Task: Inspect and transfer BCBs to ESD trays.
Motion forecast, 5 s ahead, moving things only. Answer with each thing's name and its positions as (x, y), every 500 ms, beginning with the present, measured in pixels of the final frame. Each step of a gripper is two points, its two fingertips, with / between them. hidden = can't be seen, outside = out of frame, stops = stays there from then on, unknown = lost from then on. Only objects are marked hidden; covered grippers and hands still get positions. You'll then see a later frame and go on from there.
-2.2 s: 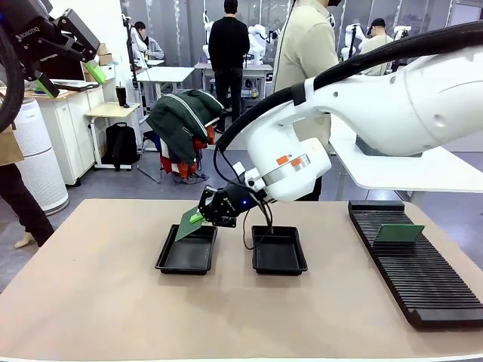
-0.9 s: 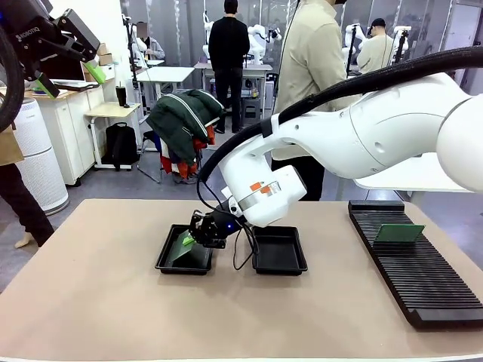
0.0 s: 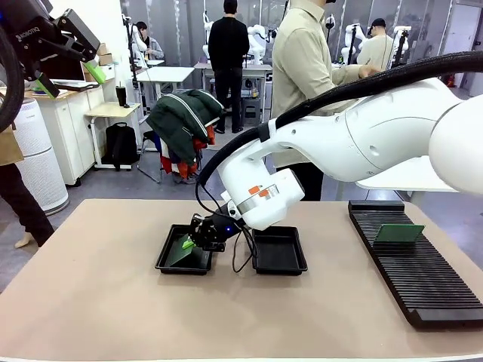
robot's right gripper: (185, 247)/(185, 246) (186, 247)/(184, 246) (188, 249)/(183, 245) (191, 251)/(180, 244) (199, 246)/(182, 237) (220, 237)/(190, 230) (226, 225)/(192, 222) stops

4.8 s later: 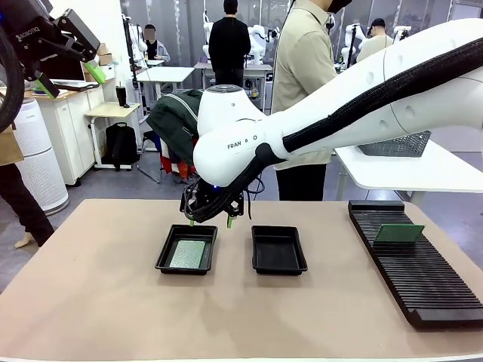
robot's left gripper: (102, 80)/(60, 94) (102, 80)/(60, 94) (109, 95)/(68, 107) (121, 131)/(81, 140) (135, 186)/(96, 191) (158, 214)/(122, 219) (173, 227)/(139, 230) (178, 239)/(147, 239) (179, 245)/(148, 244) stops
robot's right gripper: (227, 225)/(193, 222) (227, 225)/(193, 222) (227, 218)/(193, 213) (239, 209)/(208, 194) (252, 204)/(222, 184) stops

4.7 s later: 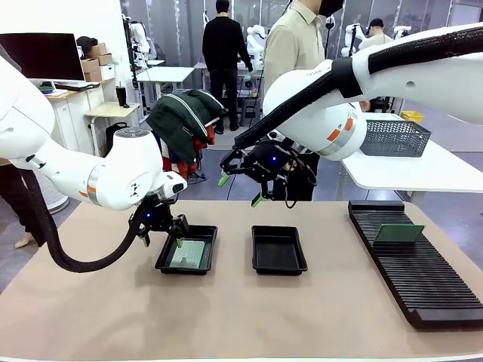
green circuit board: (188, 254) (188, 254) (187, 254) (186, 254) (186, 254) (185, 254) (185, 254) (184, 254) (179, 251) (165, 244) (136, 240)
black plastic tray: (187, 250) (187, 250) (187, 250) (186, 250) (186, 250) (185, 250) (185, 250) (184, 249) (177, 246) (159, 239) (130, 236)
robot's left gripper: (179, 246)/(149, 244) (179, 246)/(149, 244) (174, 247)/(152, 246) (171, 247)/(158, 247) (167, 247)/(165, 247) (166, 248)/(165, 248) (166, 248)/(165, 248) (167, 247)/(166, 247) (161, 242)/(160, 242) (145, 231)/(144, 231) (115, 232)/(114, 233)

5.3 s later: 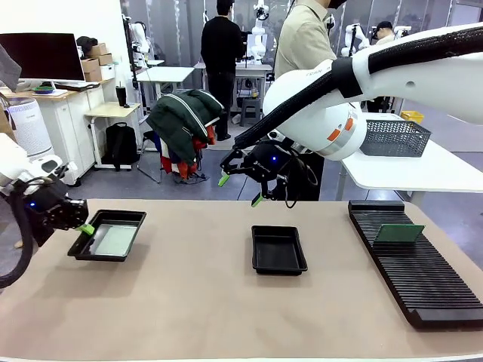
green circuit board: (115, 240) (100, 244) (97, 253) stops
black plastic tray: (108, 235) (92, 240) (90, 247) stops
robot's left gripper: (93, 233)/(92, 233) (76, 237)/(75, 237) (72, 245)/(72, 245) (73, 251)/(72, 251) (74, 251)/(72, 251) (80, 246)/(67, 251) (82, 238)/(59, 244) (78, 227)/(51, 228) (75, 221)/(47, 219) stops

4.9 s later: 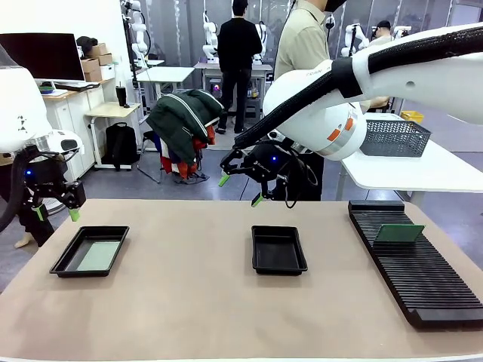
robot's right gripper: (251, 204)/(222, 184) (251, 204)/(222, 184) (251, 204)/(222, 184) (257, 200)/(227, 181) (307, 184)/(276, 177) (376, 165)/(356, 170) (429, 161)/(432, 176) (451, 164)/(471, 183) (458, 164)/(481, 184) (457, 164)/(481, 184) (454, 166)/(476, 187)

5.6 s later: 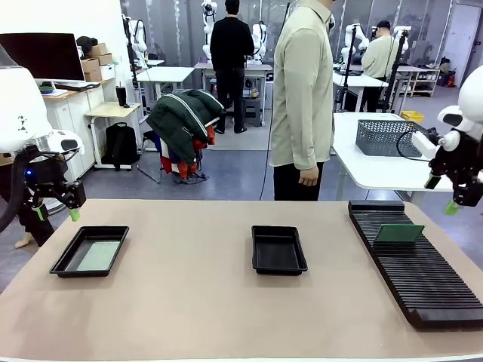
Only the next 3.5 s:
robot's right gripper: (430, 189)/(448, 212) (415, 199)/(429, 224) (405, 210)/(417, 234) (403, 215)/(414, 238) (400, 217)/(411, 240) (399, 217)/(410, 239) (398, 218)/(409, 239) (399, 221)/(410, 241)

